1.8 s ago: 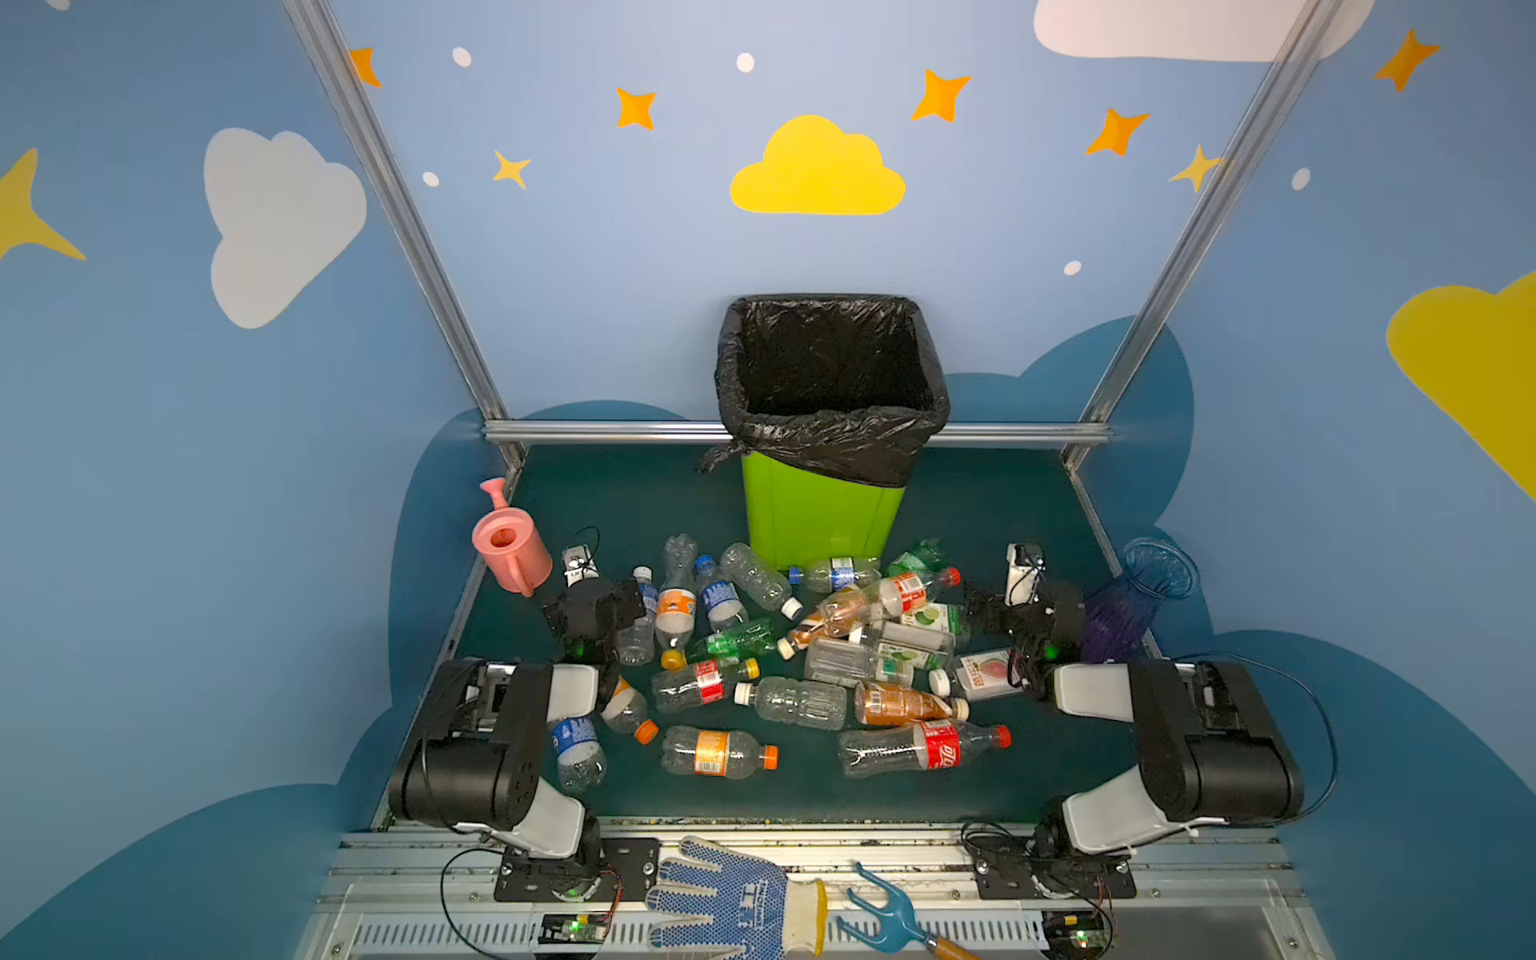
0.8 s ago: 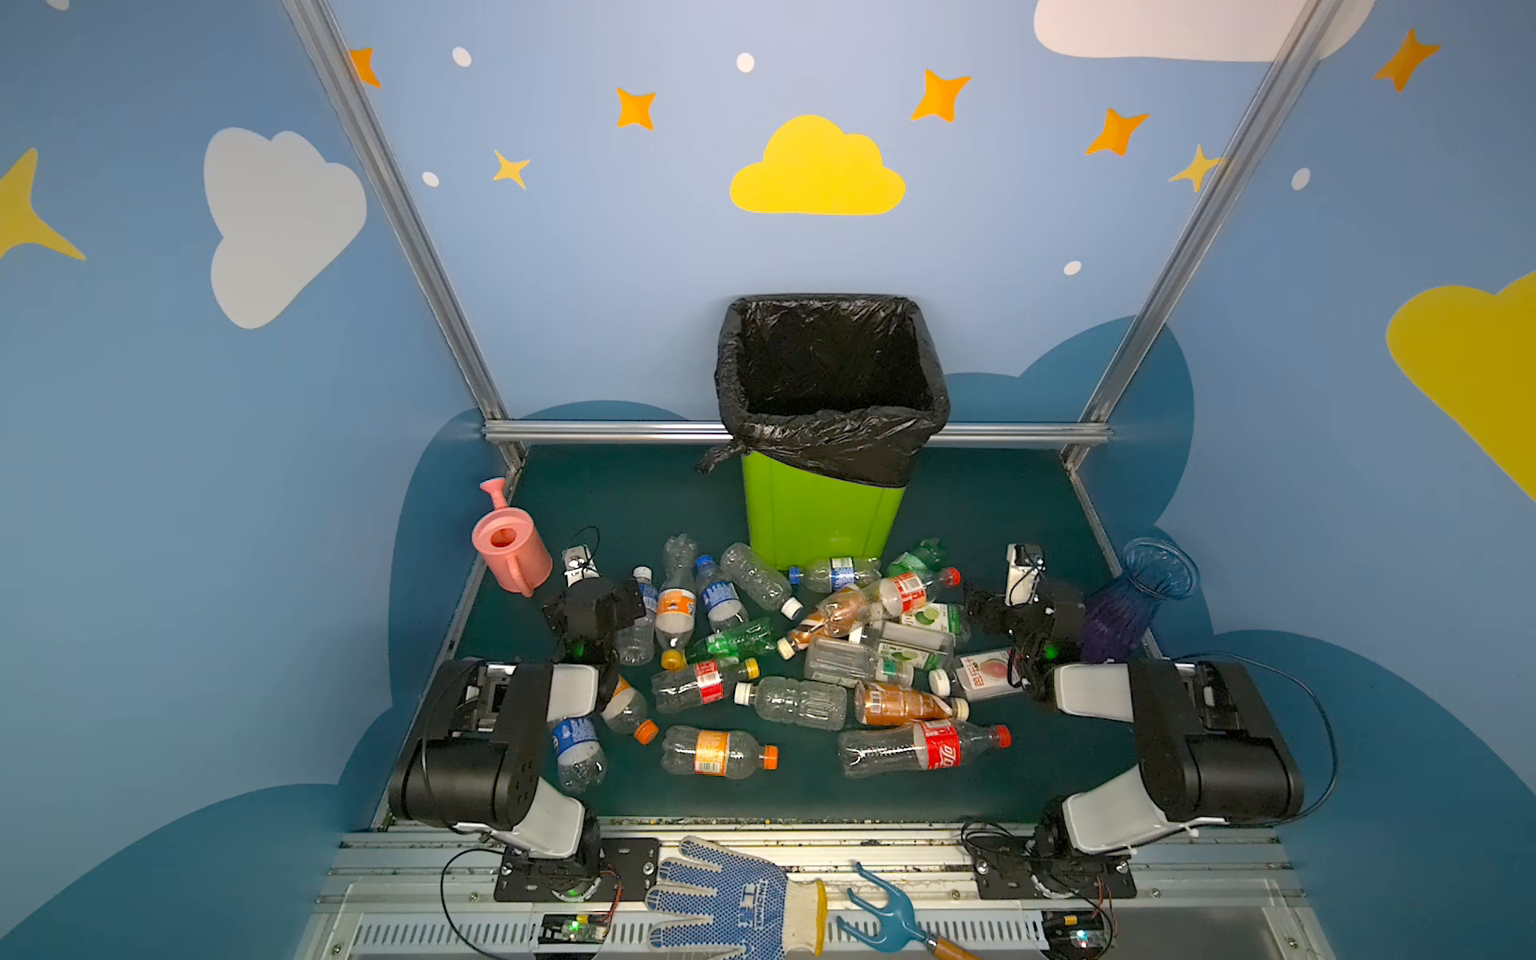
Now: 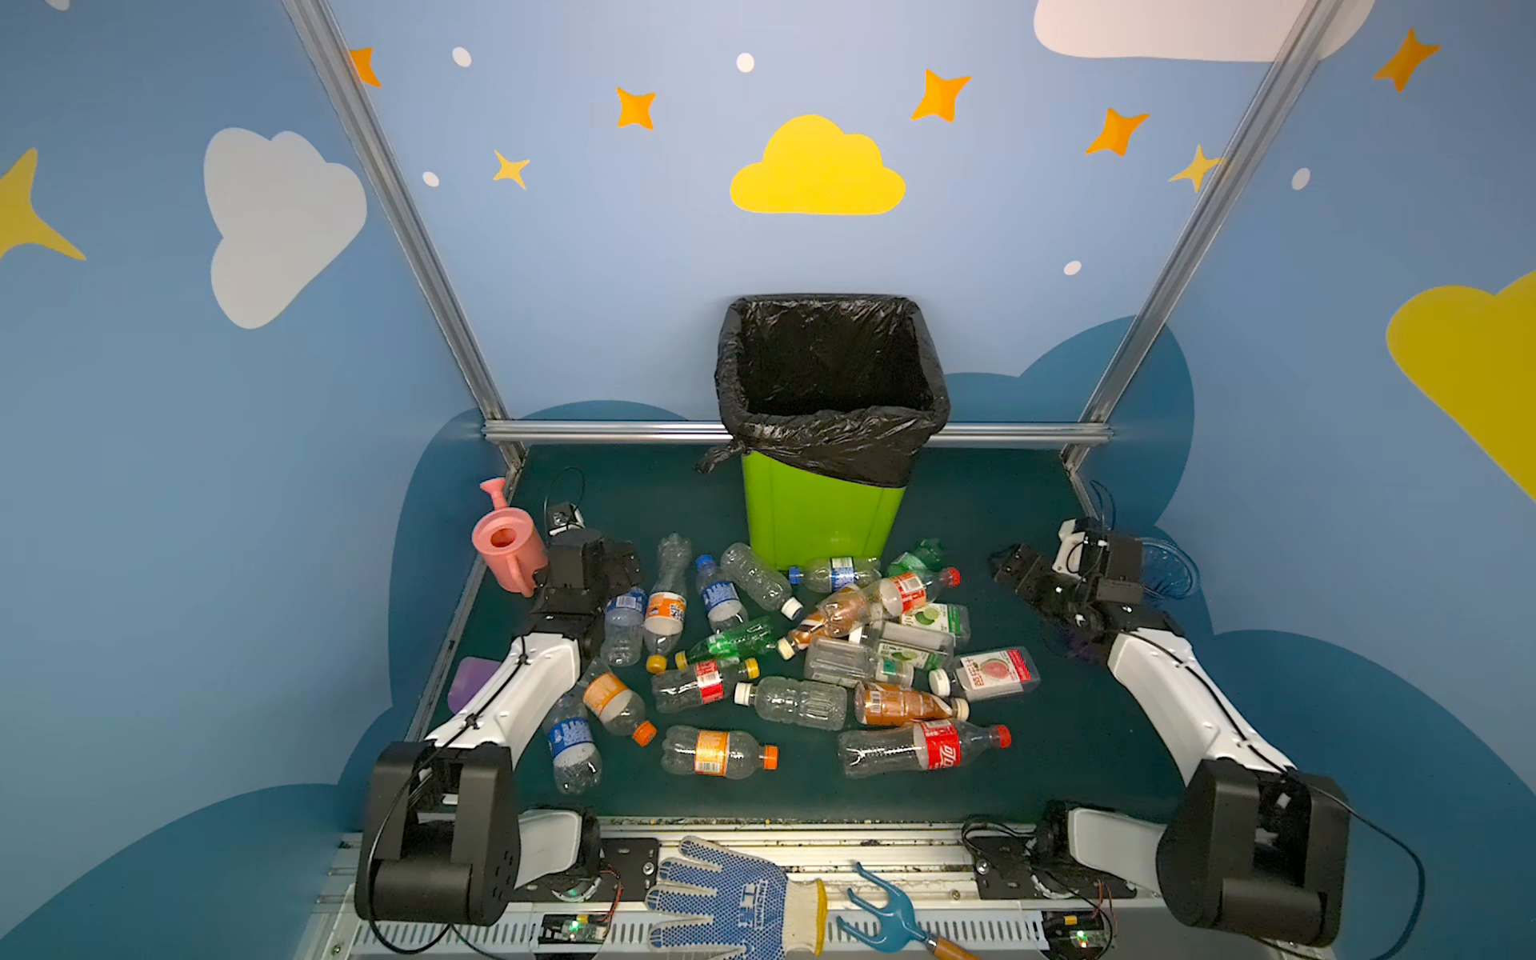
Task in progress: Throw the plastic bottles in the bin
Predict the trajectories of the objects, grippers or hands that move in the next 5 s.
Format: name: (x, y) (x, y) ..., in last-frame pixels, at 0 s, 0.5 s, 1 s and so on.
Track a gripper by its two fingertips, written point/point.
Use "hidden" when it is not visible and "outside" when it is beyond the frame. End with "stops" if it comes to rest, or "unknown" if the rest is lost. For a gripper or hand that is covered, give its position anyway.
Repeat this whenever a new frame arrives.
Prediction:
clear bottle with red and white label: (902, 593) (901, 593) (900, 593) (898, 593) (896, 593) (896, 586) (971, 490) (1037, 338) hidden hidden hidden
robot's left gripper: (566, 563)/(625, 549) (579, 584)/(636, 568) (580, 584)/(637, 568) (580, 584)/(636, 568) (578, 585)/(635, 568) (577, 585)/(634, 568) (575, 587)/(631, 569) (573, 588)/(630, 569) (580, 588)/(636, 569) (608, 573)/(665, 563) (648, 576)/(688, 575)
robot's right gripper: (987, 559)/(1027, 589) (927, 569)/(950, 603) (903, 569)/(925, 602) (891, 572)/(914, 607) (889, 573)/(908, 603) (889, 568)/(904, 594) (928, 512)/(946, 534) (1111, 288)/(1135, 309) (904, 303)/(942, 325) (1038, 290)/(1085, 305) (983, 488)/(1020, 516)

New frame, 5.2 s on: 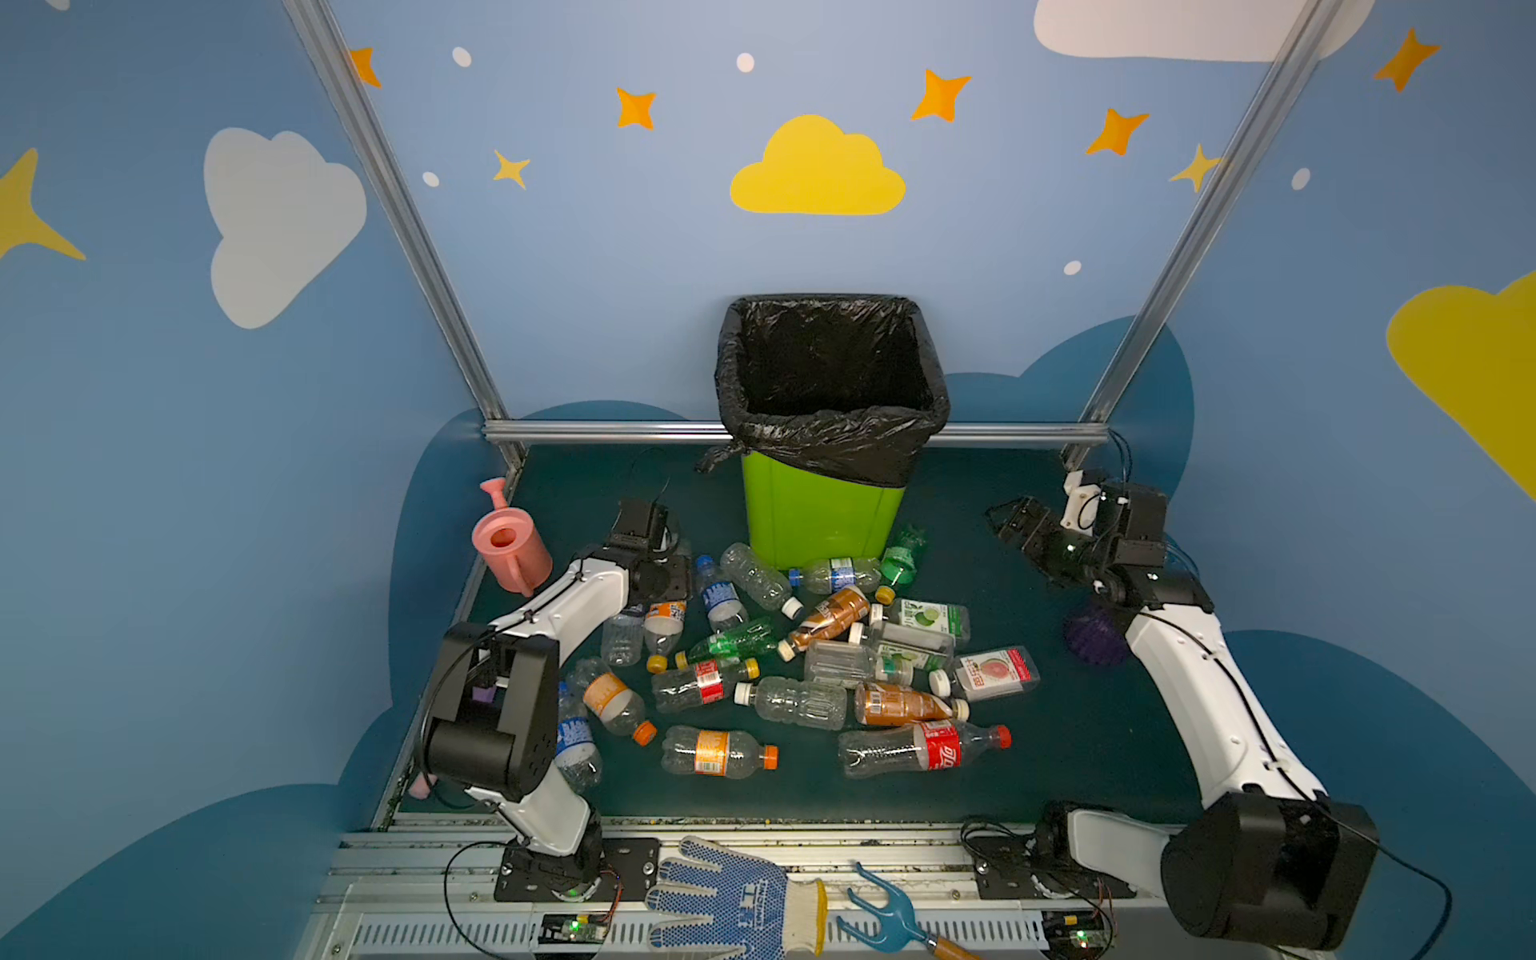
orange-label bottle with yellow cap: (667, 600) (670, 603) (672, 605) (674, 603) (626, 437) (744, 218) hidden hidden hidden hidden hidden
cola bottle with red cap: (922, 749) (922, 749) (922, 749) (922, 749) (922, 749) (922, 749) (922, 749) (922, 749) (922, 749) (922, 749) (940, 684)
robot's left gripper: (654, 582)/(690, 582) (656, 594)/(694, 593) (660, 594)/(695, 593) (664, 593)/(692, 593) (608, 424)/(644, 420) (731, 217)/(774, 218) (737, 263)/(814, 277) (676, 400)/(748, 412) (593, 500)/(661, 490) (595, 516)/(660, 505) (590, 525)/(655, 513)
robot's right gripper: (988, 513)/(1025, 543) (997, 528)/(1031, 562) (1004, 527)/(1036, 563) (1012, 534)/(1041, 572) (1029, 528)/(1056, 569) (1045, 530)/(1068, 572) (1050, 541)/(1073, 583) (1006, 630)/(1032, 680) (973, 688)/(1005, 740) (928, 724)/(966, 774) (917, 731)/(948, 777)

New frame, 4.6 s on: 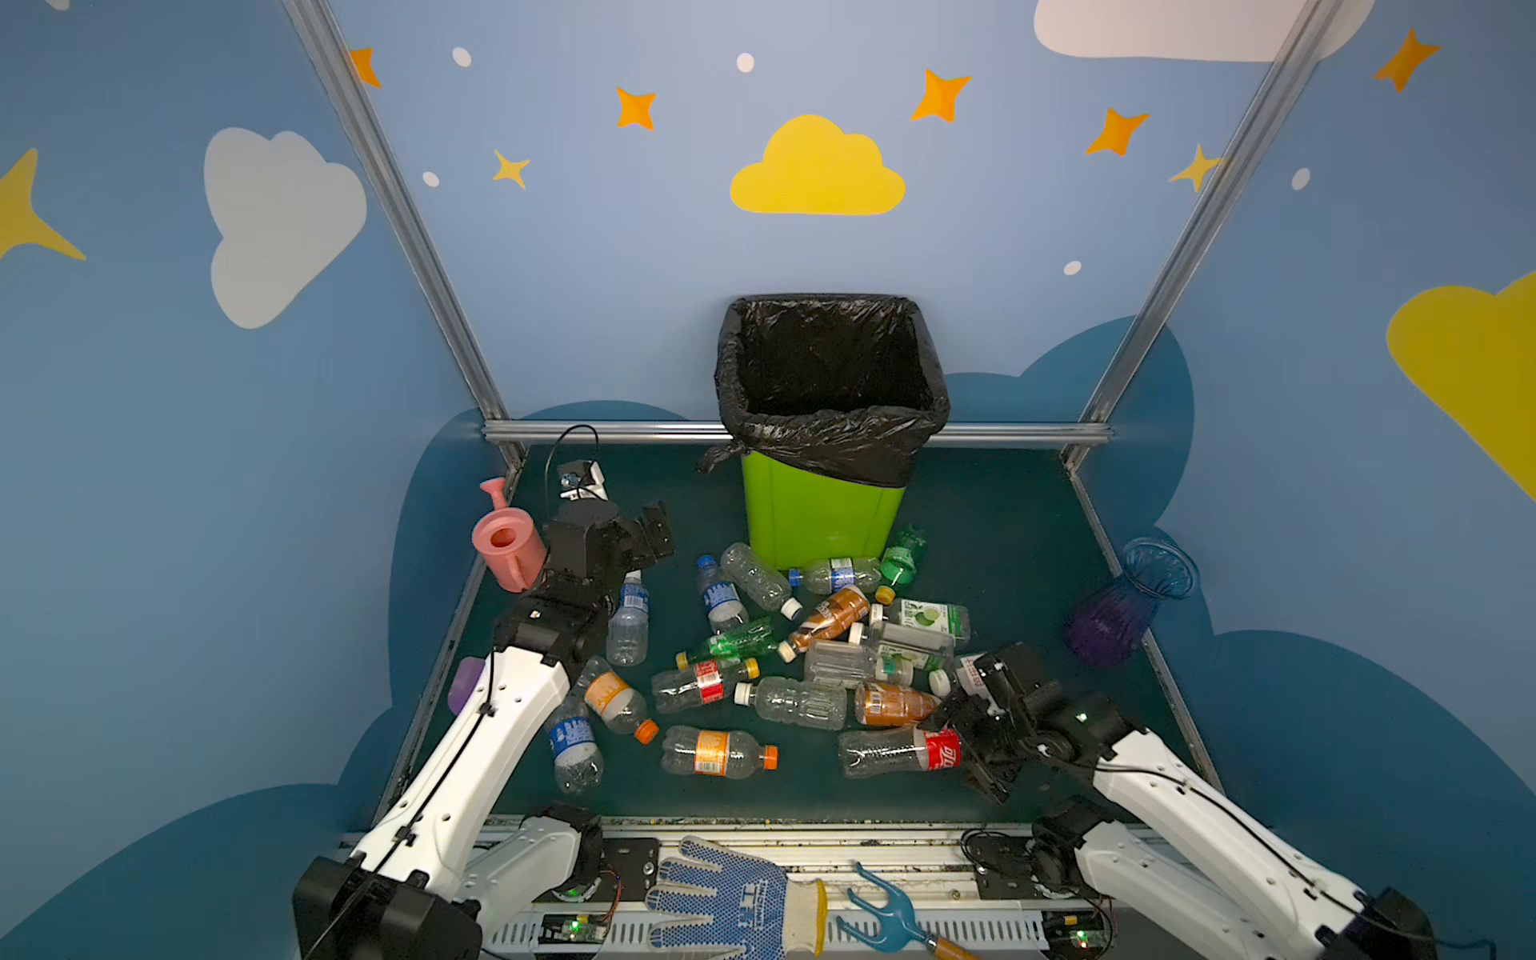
cola bottle with red cap: (922, 749) (944, 667) (966, 586) (989, 504) (897, 440) (823, 389) hidden hidden hidden hidden hidden
blue-label bottle with white cap: (626, 619) (626, 619) (626, 619) (626, 619) (626, 619) (626, 619) (626, 619) (628, 619) (652, 599) (729, 507) (806, 416)
robot's left gripper: (594, 519)/(659, 507) (589, 526)/(654, 514) (584, 527)/(649, 513) (573, 550)/(634, 529) (568, 579)/(627, 555) (571, 600)/(630, 576) (592, 620)/(649, 602) (610, 610)/(657, 600) (620, 613)/(653, 607) (603, 483)/(630, 476) (641, 195)/(684, 187)
robot's right gripper: (921, 727)/(959, 776) (920, 738)/(950, 783) (943, 734)/(965, 763) (977, 468)/(1010, 483) (1018, 180)/(1057, 194) (880, 305)/(933, 313) (1005, 318)/(1064, 322) (1032, 484)/(1081, 510) (1059, 528)/(1096, 566) (1077, 528)/(1107, 570) (1096, 522)/(1117, 565)

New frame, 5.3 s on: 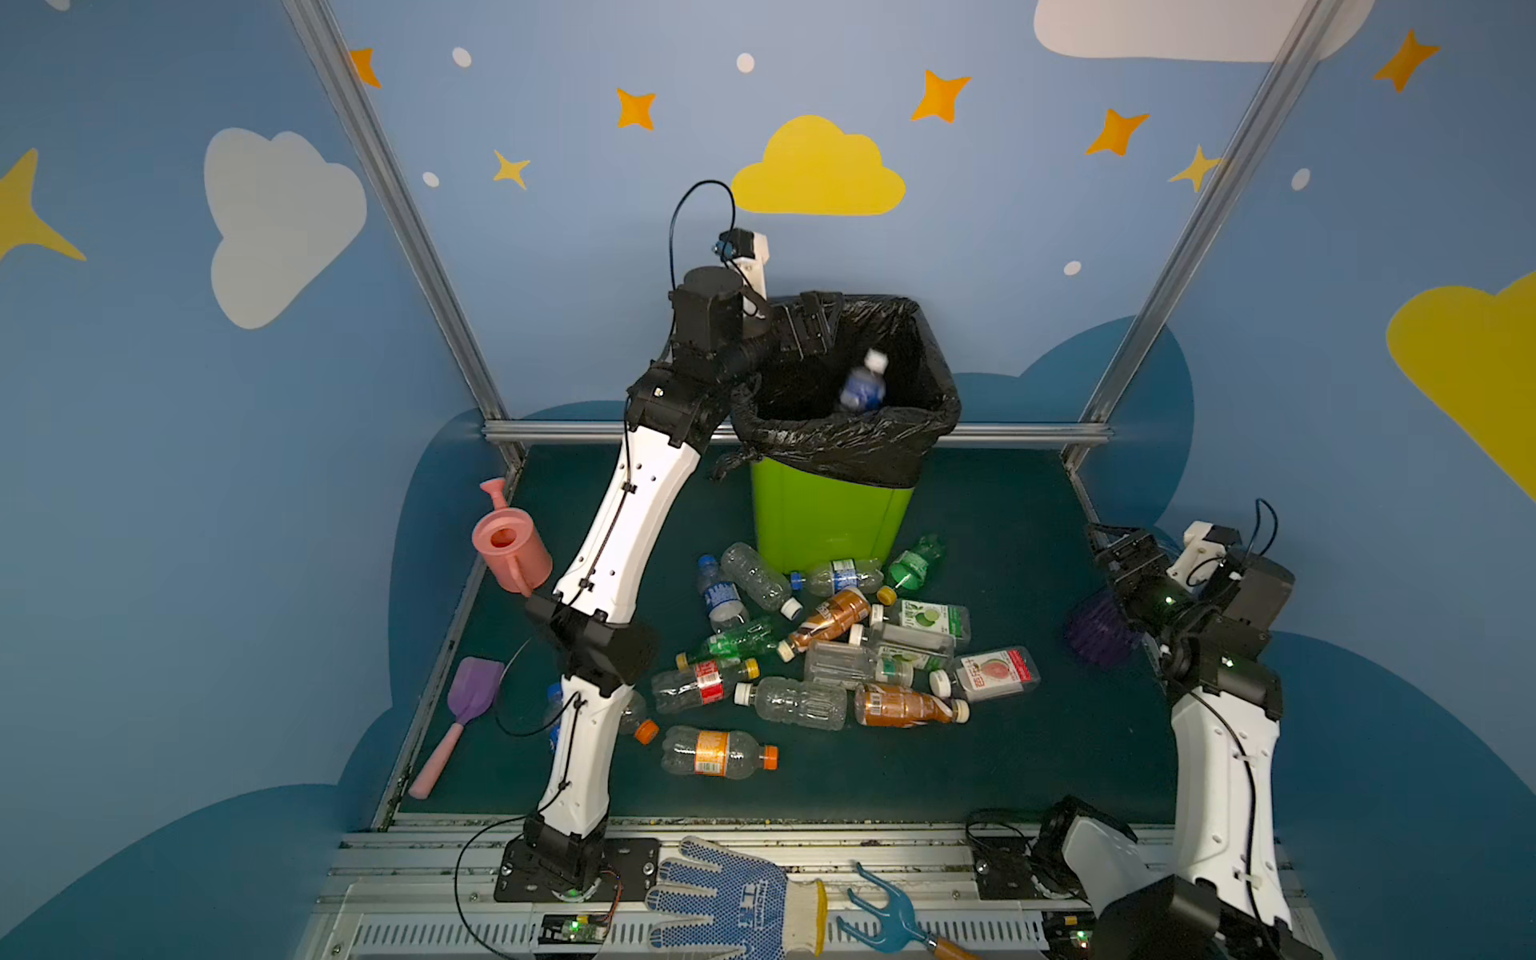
square bottle with pink label: (986, 674) (986, 674) (986, 674) (986, 674) (986, 674) (996, 651) (1044, 535) (1177, 357) (891, 375) hidden hidden
brown coffee bottle: (907, 706) (907, 706) (907, 706) (907, 706) (908, 708) (910, 720) (911, 732) stops
robot's left gripper: (775, 302)/(833, 298) (640, 342)/(720, 346) (578, 539)/(642, 522) (573, 557)/(635, 538) (567, 562)/(630, 542) (565, 562)/(627, 542) (566, 566)/(628, 546) (555, 577)/(614, 549) (549, 608)/(606, 573) (543, 643)/(598, 601) (577, 683)/(625, 643)
robot's right gripper: (1088, 527)/(1108, 569) (1049, 578)/(1071, 626) (993, 630)/(1027, 680) (978, 652)/(1015, 704) (975, 653)/(1010, 699) (976, 658)/(1001, 690) (993, 575)/(1016, 603) (1179, 318)/(1203, 351) (880, 287)/(912, 313) (1041, 246)/(1081, 263) (1016, 422)/(1051, 455)

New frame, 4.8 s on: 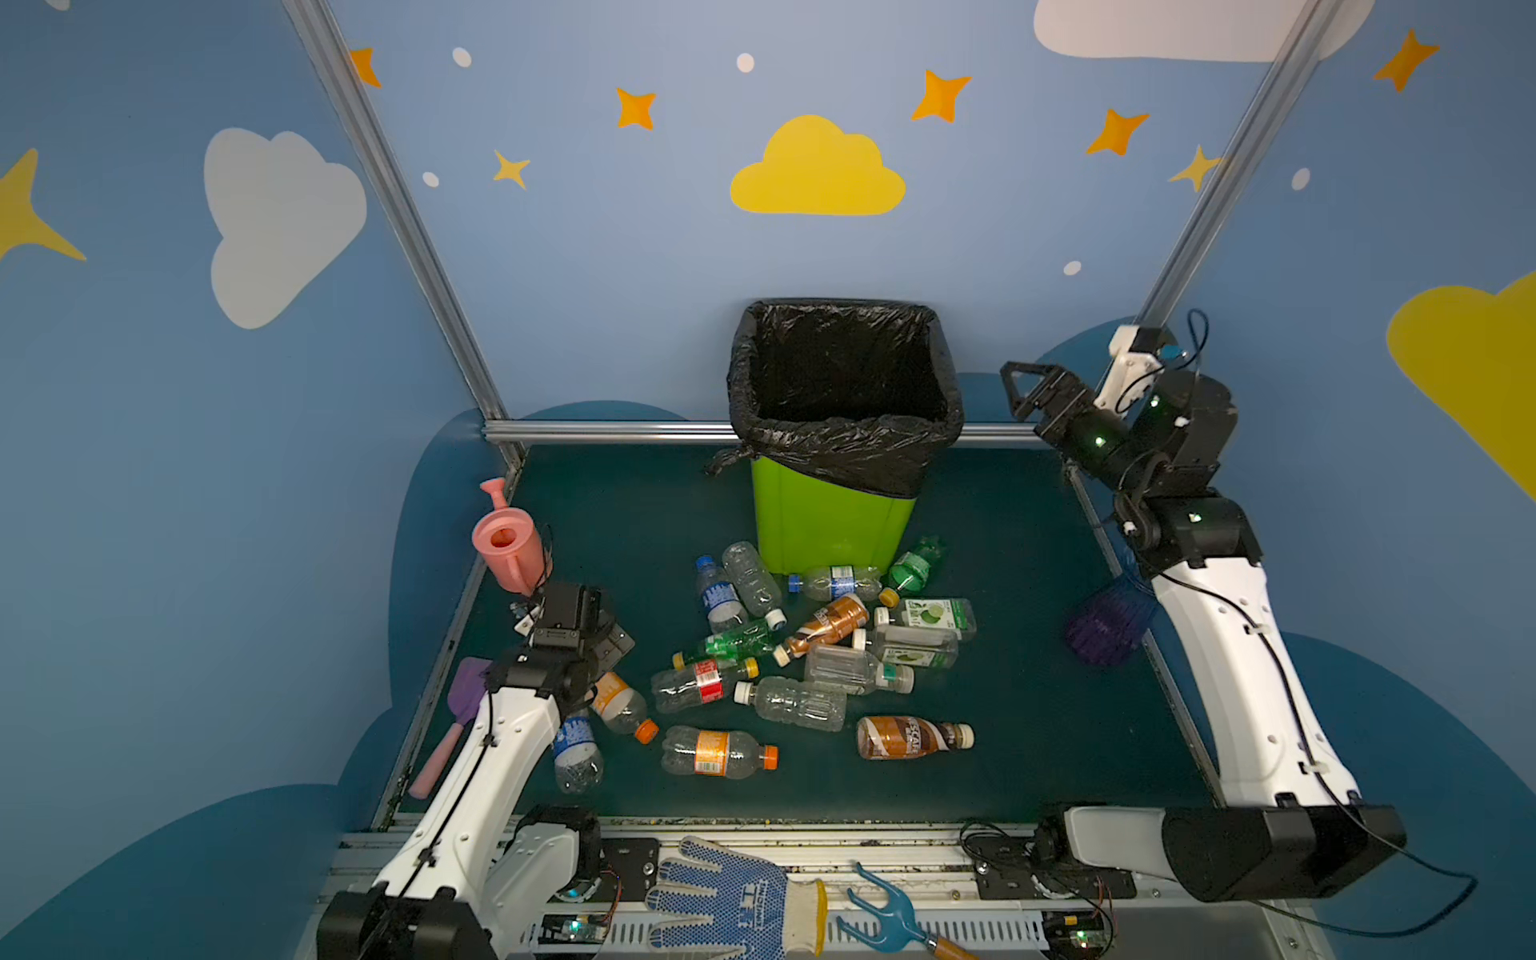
orange-label bottle with orange cap: (612, 698) (619, 695) (627, 690) (579, 565) (517, 414) hidden hidden hidden hidden hidden hidden
robot's left gripper: (563, 680)/(615, 638) (592, 688)/(635, 651) (612, 691)/(645, 664) (614, 676)/(641, 656) (497, 431)/(529, 408) (766, 262)/(817, 247) (707, 254)/(781, 248) (608, 466)/(670, 447) (584, 524)/(643, 500) (575, 540)/(634, 515) (569, 546)/(628, 520)
robot's right gripper: (1006, 370)/(1044, 398) (1036, 464)/(1069, 500) (1056, 490)/(1083, 532) (1064, 493)/(1089, 538) (1122, 499)/(1141, 548) (1108, 517)/(1120, 566) (1042, 542)/(1069, 581) (967, 632)/(996, 682) (910, 706)/(942, 755) (897, 709)/(927, 758) (902, 725)/(926, 759)

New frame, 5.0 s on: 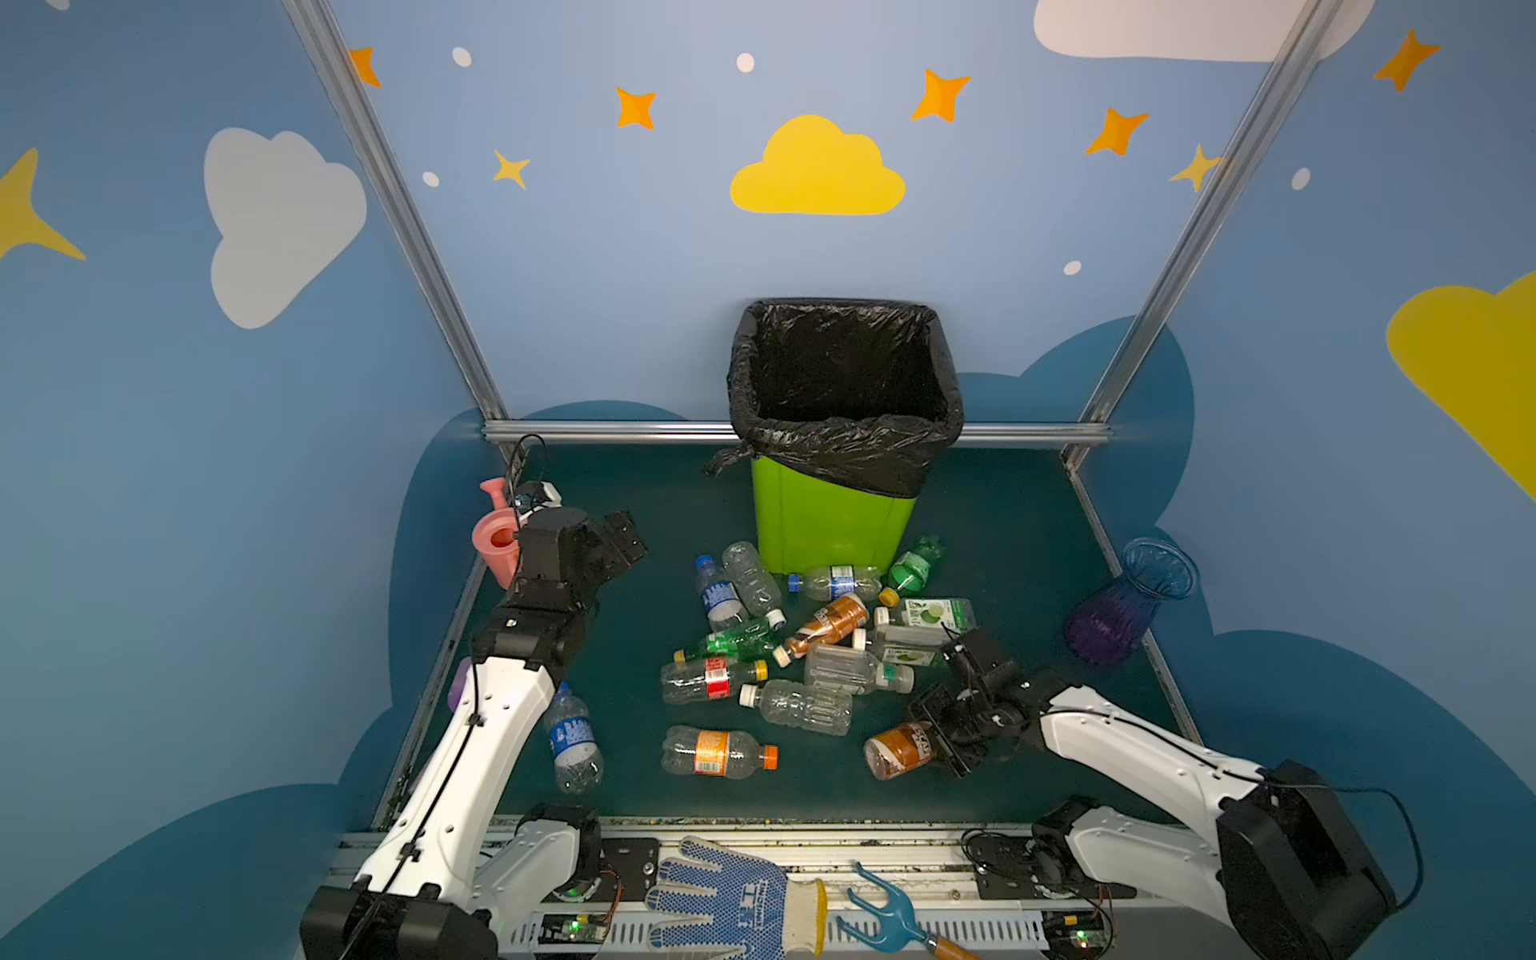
brown coffee bottle: (917, 744) (894, 595) (871, 445) hidden hidden hidden hidden hidden hidden hidden hidden
blue-label bottle with blue cap: (571, 739) (571, 739) (571, 739) (571, 739) (571, 739) (571, 739) (586, 729) (603, 670) (677, 504) (814, 298) hidden
robot's left gripper: (569, 545)/(628, 518) (556, 564)/(614, 533) (553, 578)/(609, 544) (535, 601)/(592, 563) (526, 652)/(585, 611) (537, 720)/(594, 679) (568, 755)/(617, 716) (601, 701)/(624, 681) (539, 392)/(566, 373) (777, 271)/(827, 256) (762, 247)/(840, 254)
robot's right gripper: (901, 724)/(926, 761) (929, 616)/(951, 638) (1112, 314)/(1147, 331) (852, 374)/(900, 384) (1051, 307)/(1105, 309) (1059, 449)/(1101, 477) (1082, 483)/(1113, 520) (1083, 483)/(1111, 522) (1086, 485)/(1113, 525) (1094, 494)/(1117, 537) (1037, 552)/(1061, 593)

